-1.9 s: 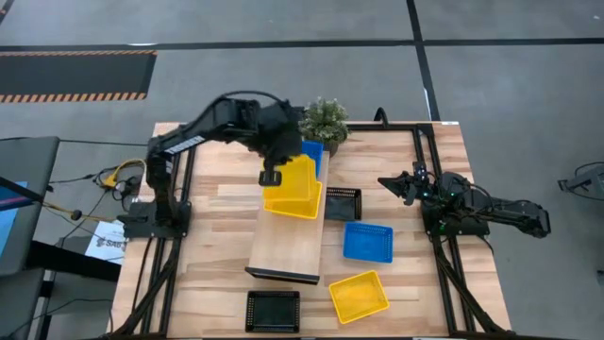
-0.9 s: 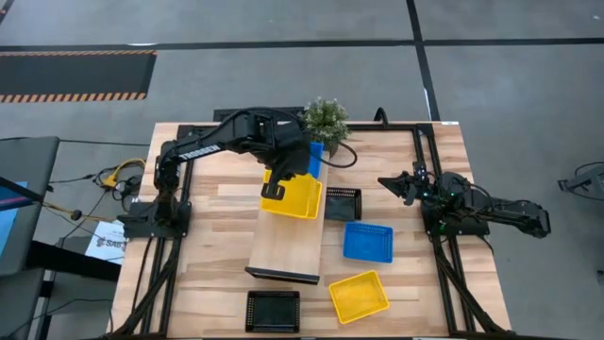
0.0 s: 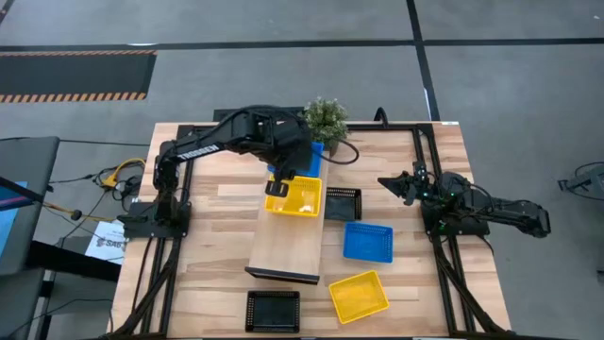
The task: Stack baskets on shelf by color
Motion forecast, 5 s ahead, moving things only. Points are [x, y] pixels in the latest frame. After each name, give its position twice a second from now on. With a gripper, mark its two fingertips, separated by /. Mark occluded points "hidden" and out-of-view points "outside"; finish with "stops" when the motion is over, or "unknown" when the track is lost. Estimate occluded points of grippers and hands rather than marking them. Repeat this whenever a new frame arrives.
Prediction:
black basket: [342, 204] [342, 204] [337, 204] [327, 205] [319, 206] [316, 205] [312, 205] hidden hidden hidden hidden
robot's left gripper: [299, 167]/[297, 174] [325, 159]/[325, 166] [295, 132]/[296, 140] [261, 112]/[265, 120] [259, 116]/[262, 123] [253, 118]/[256, 126] [251, 116]/[255, 123] [239, 122]/[243, 128] [226, 139]/[234, 144] [230, 166]/[238, 166] [233, 176]/[240, 175]
robot's right gripper: [379, 180]/[379, 179] [379, 180]/[379, 179] [382, 189]/[382, 189] [380, 197]/[380, 197] [351, 195]/[352, 195] [357, 201]/[357, 201] [320, 203]/[320, 203] [325, 203]/[325, 203] [345, 197]/[345, 197] [351, 198]/[351, 198] [334, 196]/[334, 196]

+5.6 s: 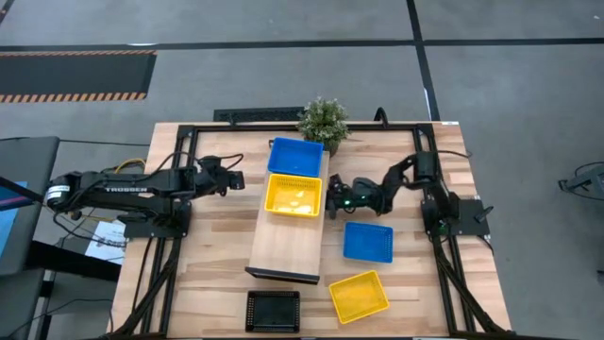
black basket: hidden [301, 208] [306, 207] [314, 209] [315, 210] [313, 211] [311, 212] [314, 211] [349, 188] [359, 176] [352, 182]
robot's right gripper: [307, 203]/[307, 203] [306, 208]/[306, 208] [321, 213]/[321, 213] [324, 205]/[324, 205] [334, 197]/[334, 197] [330, 215]/[330, 215] [326, 203]/[326, 203] [328, 212]/[328, 212] [355, 196]/[355, 196] [363, 179]/[363, 178] [398, 156]/[398, 156]

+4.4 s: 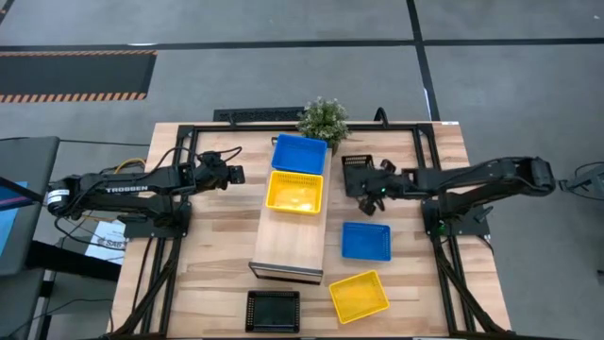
black basket: [359, 176] [360, 176] [323, 209] [284, 232] [260, 244] [260, 244] [260, 244] [263, 245] [265, 246] [263, 245] [255, 241]
robot's left gripper: [234, 172]/[241, 171] [233, 172]/[241, 171] [233, 171]/[241, 171] [237, 178]/[244, 179] [235, 224]/[240, 226] [230, 227]/[237, 228] [234, 235]/[241, 236] [240, 240]/[246, 240] [242, 234]/[247, 235] [243, 239]/[252, 241] [247, 237]/[247, 237]
robot's right gripper: [360, 185]/[360, 184] [393, 159]/[394, 159] [351, 179]/[351, 179] [359, 170]/[359, 170] [362, 179]/[362, 179] stops

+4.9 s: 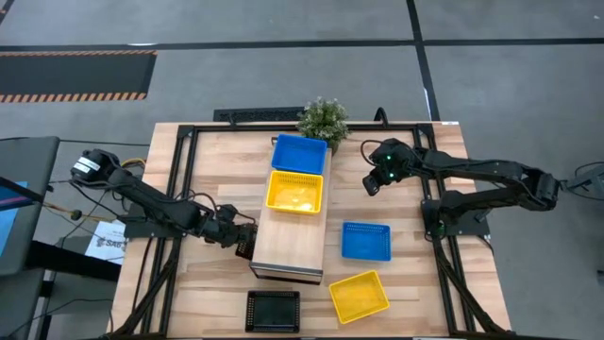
black basket: [257, 245] [246, 225] [241, 202] [237, 178] [256, 202] [268, 223] [275, 230] [281, 236] [286, 237] stops
robot's left gripper: [246, 238]/[248, 238] [236, 228]/[236, 228] [219, 206]/[219, 206] [222, 183]/[222, 183] [242, 199]/[242, 199] [243, 212]/[243, 212] [250, 223]/[250, 223] [255, 226]/[255, 226] [261, 229]/[261, 229] [262, 230]/[262, 230] [264, 229]/[267, 229]

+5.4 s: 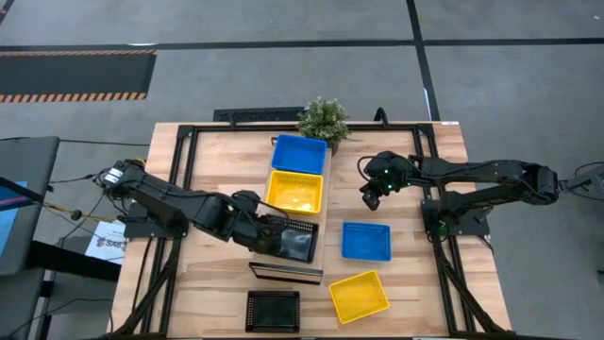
black basket: [273, 312] [273, 312] [273, 312] [273, 312] [273, 312] [273, 312] [273, 312] [274, 312] [276, 312] [275, 313] [260, 315]
robot's left gripper: [260, 224]/[269, 226] [236, 210]/[247, 213] [218, 228]/[226, 235] [215, 265]/[224, 271] [225, 284]/[234, 286] [229, 288]/[238, 289] [241, 307]/[250, 307] [246, 304]/[255, 304] [249, 303]/[253, 303] [256, 303]/[257, 303] [259, 303]/[259, 303]

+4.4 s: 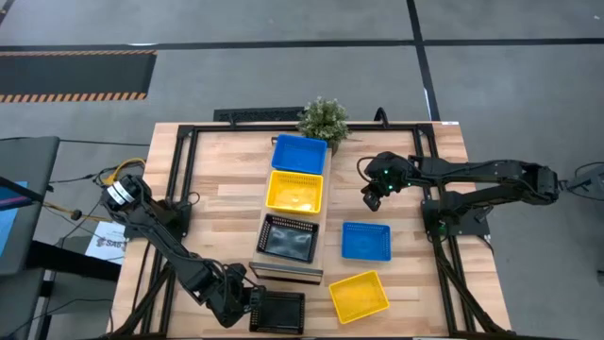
black basket: [277, 313] [263, 315] [249, 317] [236, 315] [225, 297] [215, 279] [210, 272] stops
robot's left gripper: [253, 303]/[254, 303] [258, 302]/[260, 302] [251, 305]/[251, 305] [203, 291]/[203, 291] [180, 264]/[180, 264] [190, 262]/[194, 262] [197, 266]/[206, 270] [216, 286]/[222, 294] [218, 283]/[222, 290] [219, 285]/[221, 287] [221, 281]/[223, 284]

